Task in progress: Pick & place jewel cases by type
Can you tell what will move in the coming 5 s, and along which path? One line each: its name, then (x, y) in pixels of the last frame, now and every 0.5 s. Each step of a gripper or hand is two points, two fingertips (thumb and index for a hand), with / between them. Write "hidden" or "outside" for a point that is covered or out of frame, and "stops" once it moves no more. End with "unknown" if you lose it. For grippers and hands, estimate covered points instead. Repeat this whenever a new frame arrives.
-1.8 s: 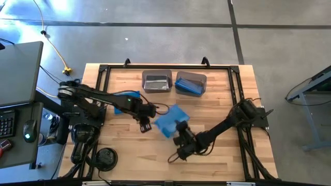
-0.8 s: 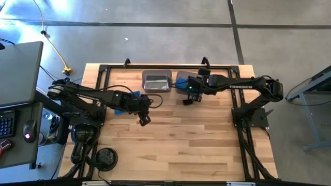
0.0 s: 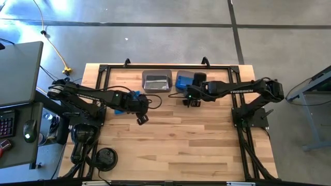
blue jewel case: (127, 102) (127, 102) (127, 102) (128, 103) (138, 109) (146, 114) (147, 115) (148, 116) (150, 120) (152, 123) (153, 126)
robot's left gripper: (145, 107)/(146, 110) (129, 109)/(131, 112) (120, 106)/(123, 108) (121, 103)/(124, 105) (127, 110)/(130, 112) (142, 113)/(145, 115) (137, 100)/(140, 102) (142, 107)/(145, 109) (143, 116)/(145, 117) (148, 120)/(150, 121) (151, 124)/(153, 126)
robot's right gripper: (192, 90)/(193, 85) (171, 106)/(171, 100) (156, 113)/(155, 107) (156, 116)/(155, 110) (157, 119)/(155, 113) (158, 121)/(156, 115) (158, 127)/(156, 123) (159, 126)/(157, 121) (160, 126)/(158, 122) stops

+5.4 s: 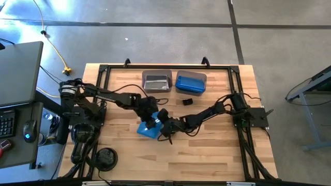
blue jewel case: (151, 125) (161, 100) (172, 81) (183, 83) (191, 84) stops
robot's left gripper: (155, 125)/(156, 127) (151, 114)/(152, 117) (145, 109)/(147, 112) (144, 104)/(146, 107) (144, 104)/(146, 108) (141, 99)/(143, 103) (124, 86)/(126, 90) (125, 94)/(125, 98) (128, 100)/(128, 104) (128, 102)/(128, 106) (128, 105)/(128, 109)
robot's right gripper: (159, 121)/(158, 120) (163, 107)/(163, 107) (185, 79)/(185, 78) (201, 85)/(201, 83) (203, 87)/(203, 84) (203, 86)/(203, 80) (219, 87)/(221, 82) (220, 102)/(220, 97) (215, 117)/(213, 112) stops

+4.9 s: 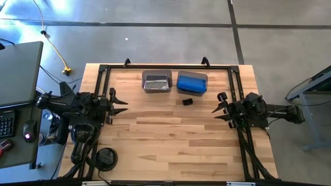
human hand: outside outside outside outside outside outside outside outside (4, 148)/(15, 135) (11, 143)/(20, 130) (16, 139)/(24, 126)
robot's left gripper: (128, 105)/(128, 109) (129, 108)/(128, 112) (126, 112)/(125, 116) (125, 118)/(123, 122) (130, 118)/(128, 122) stops

